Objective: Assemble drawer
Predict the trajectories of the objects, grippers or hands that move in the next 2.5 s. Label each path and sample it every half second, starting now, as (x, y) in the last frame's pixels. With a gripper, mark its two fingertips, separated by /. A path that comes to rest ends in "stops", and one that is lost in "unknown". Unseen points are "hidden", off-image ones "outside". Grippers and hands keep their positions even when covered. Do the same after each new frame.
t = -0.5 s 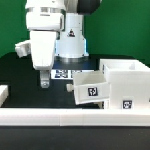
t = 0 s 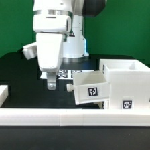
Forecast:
white drawer with knob: (91, 87) (92, 87) (102, 85) (105, 85) (118, 85) (118, 85)
gripper: (50, 87)/(52, 82) (67, 92)/(67, 86) (79, 93)/(78, 87) (82, 94)/(80, 88) (98, 94)/(93, 87) (76, 93)/(73, 86)

